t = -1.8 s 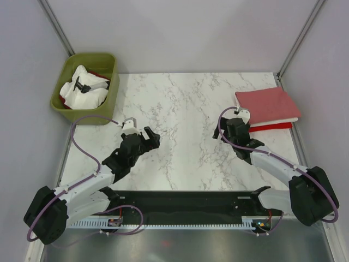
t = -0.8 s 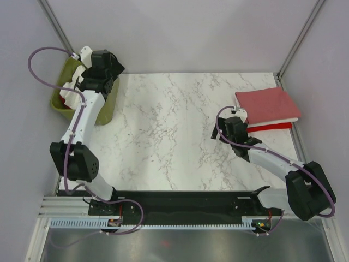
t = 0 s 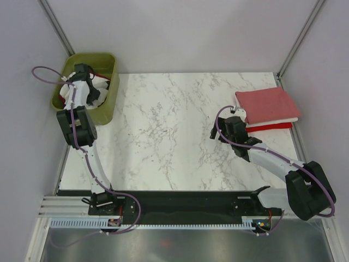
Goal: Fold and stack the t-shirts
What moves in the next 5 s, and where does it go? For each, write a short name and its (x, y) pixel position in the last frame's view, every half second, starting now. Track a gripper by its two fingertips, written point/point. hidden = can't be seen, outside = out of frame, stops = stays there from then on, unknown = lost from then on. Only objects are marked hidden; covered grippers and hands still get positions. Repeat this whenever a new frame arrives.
white t-shirt with black print: (85, 91) (83, 88) (93, 81) (118, 74) (169, 106) (177, 131) (179, 129) (182, 126) (185, 123) (185, 122) (185, 120)
robot's left gripper: (92, 104)/(97, 100) (92, 96)/(92, 96) (78, 72)/(78, 72) (123, 54)/(123, 54) (141, 80)/(154, 66) (141, 110)/(156, 100) (138, 134)/(153, 126) (140, 134)/(155, 127) (141, 133)/(156, 127) stops
robot's right gripper: (212, 132)/(228, 135) (212, 132)/(228, 135) (212, 132)/(228, 135) (213, 130)/(229, 134) (218, 128)/(234, 132) (214, 133)/(227, 135) (204, 145)/(215, 145) (208, 148)/(210, 148) (218, 115)/(232, 118) (204, 153)/(215, 151) (207, 152)/(207, 152)

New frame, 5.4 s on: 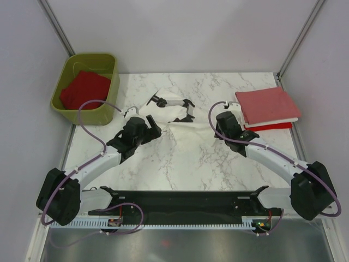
white t-shirt with black print: (185, 119) (185, 120) (185, 120) (185, 120) (185, 120) (185, 120) (185, 121) (183, 131) (182, 139) (188, 143) (189, 144)
robot's left gripper: (145, 135)/(160, 129) (146, 135)/(161, 130) (147, 135)/(162, 130) (147, 135)/(162, 129) (147, 135)/(162, 129) (147, 135)/(162, 129) (148, 135)/(163, 130) (153, 132)/(168, 128) (157, 131)/(171, 129) (160, 134)/(175, 132) (166, 133)/(180, 131)
robot's right gripper: (218, 130)/(225, 131) (208, 143)/(217, 143) (199, 152)/(209, 149) (195, 157)/(204, 155) (197, 146)/(203, 145) (201, 145)/(209, 143) (201, 144)/(201, 144) (191, 102)/(191, 102) (198, 94)/(198, 94) (220, 104)/(231, 107) (211, 141)/(222, 143)

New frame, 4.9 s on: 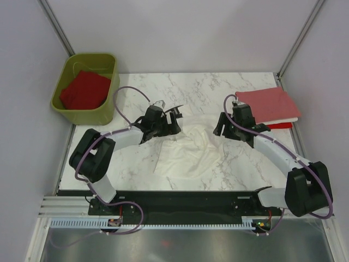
robot's left gripper: (166, 132)/(180, 130) (166, 133)/(180, 131) (166, 132)/(180, 129) (165, 131)/(180, 129) (165, 131)/(180, 129) (165, 131)/(180, 129) (167, 132)/(181, 130) (178, 132)/(192, 135) stops
robot's right gripper: (214, 132)/(226, 135) (210, 151)/(217, 152) (209, 148)/(211, 148) (207, 148)/(211, 148) (204, 151)/(211, 152) (207, 152)/(207, 152) (208, 123)/(208, 123) (217, 142)/(217, 142) (214, 149)/(225, 151) (217, 145)/(232, 148) (225, 139)/(234, 146)

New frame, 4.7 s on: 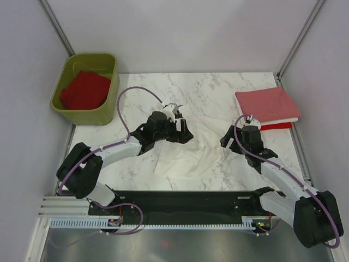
white t-shirt with black print: (190, 144) (190, 144) (190, 144) (190, 144) (191, 143) (193, 142) (196, 141) (199, 139) (202, 133) (197, 131) (200, 133)
robot's left gripper: (179, 133)/(192, 136) (179, 133)/(192, 136) (179, 133)/(192, 136) (178, 133)/(192, 136) (178, 134)/(192, 137) (186, 137)/(200, 144) (182, 126)/(198, 134) (194, 111)/(211, 118) (175, 98)/(186, 99) (164, 105)/(179, 105) (161, 101)/(168, 101)
robot's right gripper: (221, 141)/(235, 146) (225, 137)/(233, 146) (223, 139)/(229, 149) (222, 140)/(227, 147) (226, 129)/(226, 129) (225, 110)/(225, 110) (226, 103)/(226, 103) (229, 92)/(229, 92) (241, 77)/(241, 77) (241, 82)/(241, 82) (242, 83)/(242, 83)

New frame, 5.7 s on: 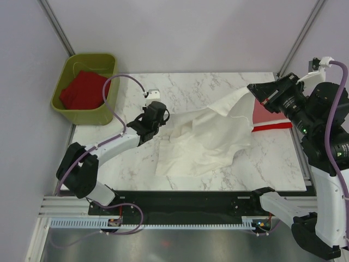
white t-shirt with black print: (206, 137) (206, 143) (203, 150) (204, 150) (204, 150) (200, 145) (183, 117) (192, 151) (187, 160) (177, 136) (177, 135)
robot's left gripper: (156, 115)/(159, 115) (153, 126)/(164, 125) (161, 129)/(172, 129) (162, 132)/(173, 132) (165, 130)/(165, 130) (142, 107)/(142, 107) (77, 84)/(77, 84) (66, 84)/(66, 84) (126, 97)/(126, 97) (124, 76)/(135, 65) (121, 87)/(135, 78)
robot's right gripper: (250, 85)/(250, 85) (250, 89)/(250, 89) (250, 113)/(250, 113) (256, 114)/(256, 114) (254, 115)/(254, 115) (246, 112)/(246, 112) (308, 91)/(308, 91) outside (237, 87)/(237, 87) (214, 55)/(225, 62) (217, 80)/(226, 85)

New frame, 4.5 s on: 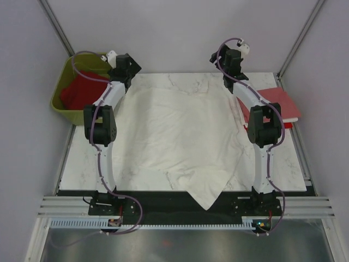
white t-shirt with black print: (177, 135) (177, 135) (177, 135) (179, 128) (180, 122) stops
robot's left gripper: (124, 77)/(135, 67) (121, 86)/(134, 77) (129, 113)/(143, 104) (141, 130)/(154, 122) (151, 110)/(163, 101) (139, 129)/(153, 120) (127, 150)/(140, 141) stops
robot's right gripper: (214, 55)/(224, 62) (217, 78)/(226, 82) (223, 117)/(229, 119) (222, 118)/(227, 120) (222, 105)/(228, 107) (225, 103)/(242, 109) (219, 146)/(234, 151) (209, 174)/(221, 174) (214, 181)/(225, 181) (217, 185)/(223, 184) (218, 184)/(218, 184)

